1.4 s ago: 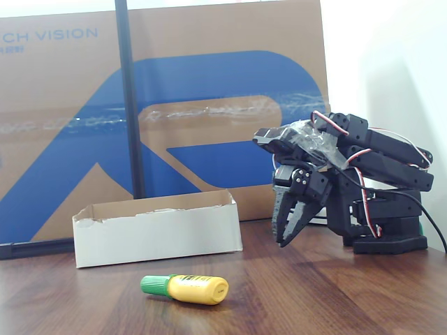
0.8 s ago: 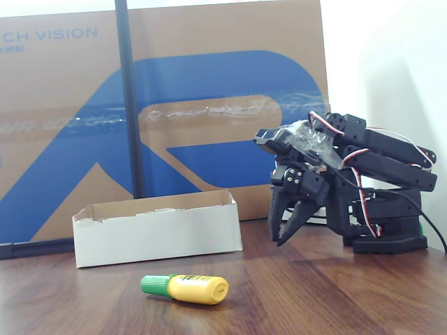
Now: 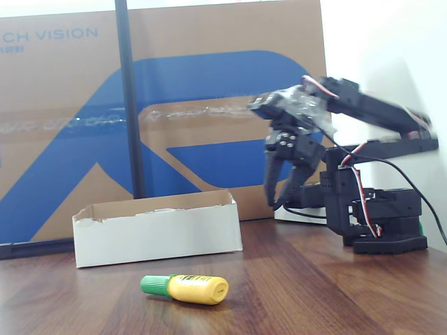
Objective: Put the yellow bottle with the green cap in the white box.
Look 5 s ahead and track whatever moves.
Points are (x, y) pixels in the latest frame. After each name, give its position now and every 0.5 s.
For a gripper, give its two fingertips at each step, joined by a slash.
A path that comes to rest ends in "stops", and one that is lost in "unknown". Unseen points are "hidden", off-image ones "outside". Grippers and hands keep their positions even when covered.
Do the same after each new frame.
yellow bottle with green cap: (187, 288) (187, 288) (187, 288) (187, 288) (187, 288) (191, 287) (205, 278) (209, 259) (212, 240) (203, 217) (176, 189)
black robot gripper: (270, 206)/(275, 209) (244, 220)/(253, 223) (219, 235)/(231, 237) (193, 249)/(209, 251) (186, 265)/(215, 265) (182, 280)/(221, 277) (189, 289)/(224, 277) (190, 270)/(220, 259) (191, 250)/(216, 242) (183, 226)/(204, 221) (161, 194)/(182, 196)

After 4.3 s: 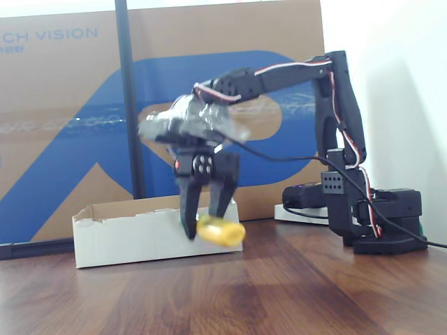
yellow bottle with green cap: (214, 229) (187, 200) (160, 171) hidden hidden hidden hidden hidden hidden hidden hidden
black robot gripper: (191, 239)/(213, 231) (169, 207)/(191, 206) (148, 175)/(169, 182) (141, 174)/(164, 184) (139, 181)/(163, 193) (145, 185)/(168, 200) (183, 185)/(196, 194) (221, 184)/(225, 188) (250, 215)/(254, 219) (273, 241)/(277, 244) (274, 241)/(278, 245)

